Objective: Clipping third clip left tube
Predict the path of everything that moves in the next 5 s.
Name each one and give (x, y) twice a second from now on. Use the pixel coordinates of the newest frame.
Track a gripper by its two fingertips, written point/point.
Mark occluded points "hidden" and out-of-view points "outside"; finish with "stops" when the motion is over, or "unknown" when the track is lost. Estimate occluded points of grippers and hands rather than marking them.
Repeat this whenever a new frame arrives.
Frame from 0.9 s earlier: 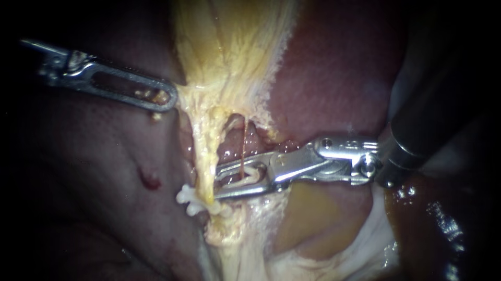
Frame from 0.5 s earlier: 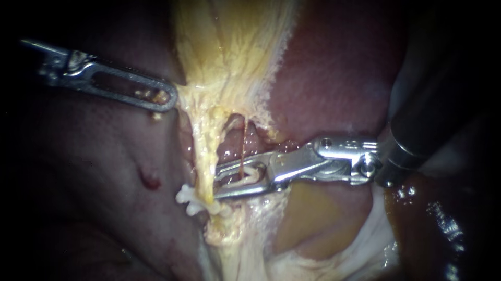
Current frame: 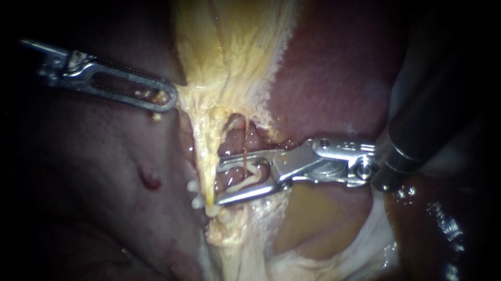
white surgical clip: (238, 176) (250, 170) (261, 169) (273, 167) (276, 166) (267, 164) (258, 163) (244, 168) (231, 173) (217, 179) (206, 187)
yellowish duct tube: (207, 168) (215, 167) (216, 167) (218, 167) (218, 167) (218, 167) (218, 167) (218, 167) (218, 167) (213, 167) (209, 168)
white surgical clip: (212, 208) (220, 202) (221, 202) (222, 201) (222, 200) (222, 200) (222, 200) (222, 200) (222, 200) (216, 202) (211, 204)
right gripper: (212, 163)/(216, 203) (225, 154)/(230, 195) (237, 152)/(240, 195) (248, 151)/(251, 196) (251, 149)/(253, 195) (241, 148)/(244, 192) (232, 148)/(234, 190) (222, 151)/(221, 195) (212, 154)/(207, 201) (195, 162)/(193, 207) (179, 171)/(182, 217)

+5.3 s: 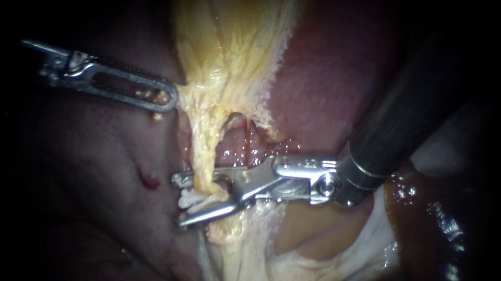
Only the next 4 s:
white surgical clip: (202, 194) (203, 190) (203, 174) (201, 171) (200, 174) (199, 176) (197, 174) stops
white surgical clip: (202, 196) (204, 195) (211, 190) (211, 190) (211, 191) (210, 192) (208, 190) (209, 194) (211, 194)
white surgical clip: (208, 205) (210, 205) (217, 200) (218, 200) (218, 201) (217, 202) (215, 200) (216, 203) (219, 203)
thin red artery: (248, 158) (249, 158) (252, 155) (254, 154) (256, 155) stops
right gripper: (172, 178)/(179, 225) (172, 174)/(179, 220) (172, 158)/(179, 203) (170, 155)/(176, 200) (169, 159)/(174, 204) (168, 162)/(175, 205) (165, 160)/(173, 200) (166, 168)/(171, 192) (169, 168)/(171, 182)

